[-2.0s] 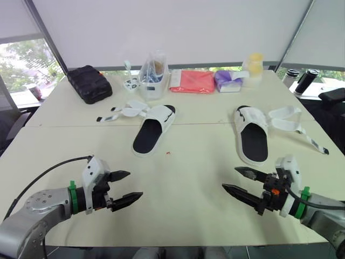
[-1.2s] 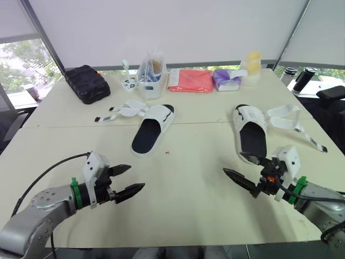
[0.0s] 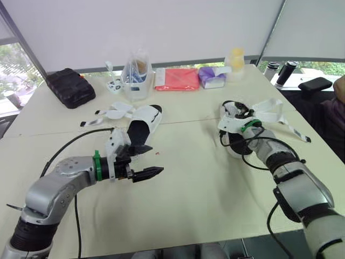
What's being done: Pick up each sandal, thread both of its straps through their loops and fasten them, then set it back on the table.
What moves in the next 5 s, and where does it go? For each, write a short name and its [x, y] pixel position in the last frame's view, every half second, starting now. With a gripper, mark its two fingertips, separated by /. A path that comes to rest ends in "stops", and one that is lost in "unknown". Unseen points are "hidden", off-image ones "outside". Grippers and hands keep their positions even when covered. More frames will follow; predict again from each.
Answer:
white and black strapped sandal: [240, 128] [234, 124] [214, 163] [202, 171] [203, 171] [203, 171] [204, 172] stops
left gripper: [153, 148]/[164, 168] [148, 147]/[160, 166] [144, 148]/[156, 166] [147, 149]/[159, 167] [153, 153]/[163, 173] [163, 170]/[167, 182] [172, 176]/[171, 179] [177, 181]/[176, 183] stops
right gripper: [235, 103]/[232, 112] [222, 106]/[223, 111] [197, 160]/[200, 161] [187, 175]/[190, 174] [196, 163]/[205, 170] [237, 141]/[239, 159] [230, 130]/[217, 144] [205, 136]/[211, 141] [209, 131]/[212, 135] [211, 122]/[212, 126] [204, 115]/[206, 117]

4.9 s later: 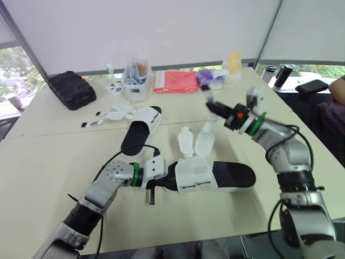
right gripper: [205, 104]/[207, 106] [200, 161]/[202, 163] [199, 203]/[202, 204] [234, 178]/[228, 199] [215, 192]/[208, 209] [195, 204]/[192, 208] [196, 194]/[194, 195] [202, 179]/[200, 180] [205, 170]/[203, 172] stops

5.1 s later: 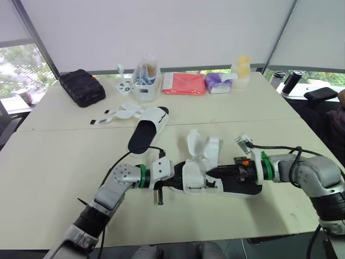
left gripper: [183, 182]/[183, 185] [184, 182]/[183, 185] [184, 183]/[183, 186] [183, 186]/[183, 189] [185, 188]/[185, 190] [185, 188]/[185, 190] [186, 188]/[185, 190] [186, 188]/[185, 190] [187, 188]/[187, 191] stops
right gripper: [207, 172]/[205, 173] [206, 182]/[205, 184] [217, 166]/[210, 178] [231, 195]/[229, 208] [219, 193]/[213, 203] [210, 192]/[208, 194] [212, 213]/[210, 215] [213, 239]/[211, 241] [211, 221]/[209, 223] [210, 169]/[208, 171] [213, 153]/[211, 154]

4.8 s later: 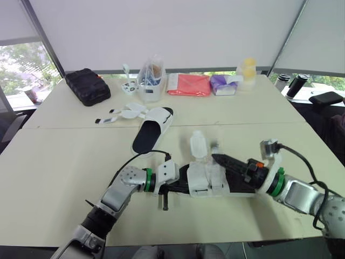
white and black strapped sandal: [217, 178] [216, 177] [215, 177] [215, 176] [215, 176] [215, 176] [215, 176] [214, 176] [213, 175] [211, 174] [210, 174]
right gripper: [213, 155]/[211, 155] [212, 150]/[211, 151] [211, 145]/[210, 146] [210, 141]/[208, 142] [208, 143]/[207, 144] [212, 150]/[210, 151] [200, 139]/[198, 139] [188, 134]/[192, 139] [184, 121]/[192, 132] [189, 126]/[192, 128] [185, 125]/[188, 128]

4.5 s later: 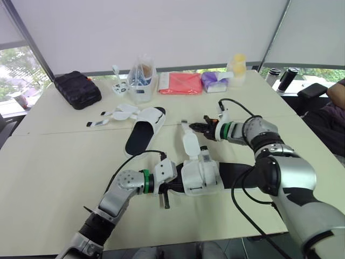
right gripper: [189, 126]/[192, 128] [185, 125]/[188, 128] [180, 125]/[184, 128] [176, 124]/[181, 127] [184, 120]/[187, 122] [183, 114]/[185, 115] [188, 142]/[190, 153] [213, 152]/[210, 171] [233, 164]/[223, 186] [211, 194]/[203, 211] [199, 195]/[190, 211]

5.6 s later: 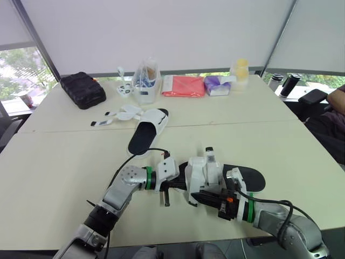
right gripper: [193, 194]/[191, 194] [193, 178]/[191, 179] [196, 172]/[195, 173] [200, 174]/[199, 176] [200, 173]/[195, 180] [195, 174]/[190, 178] [192, 169]/[190, 170] [196, 173]/[194, 175] [198, 176]/[196, 178] [197, 174]/[196, 176] [196, 177]/[194, 179]

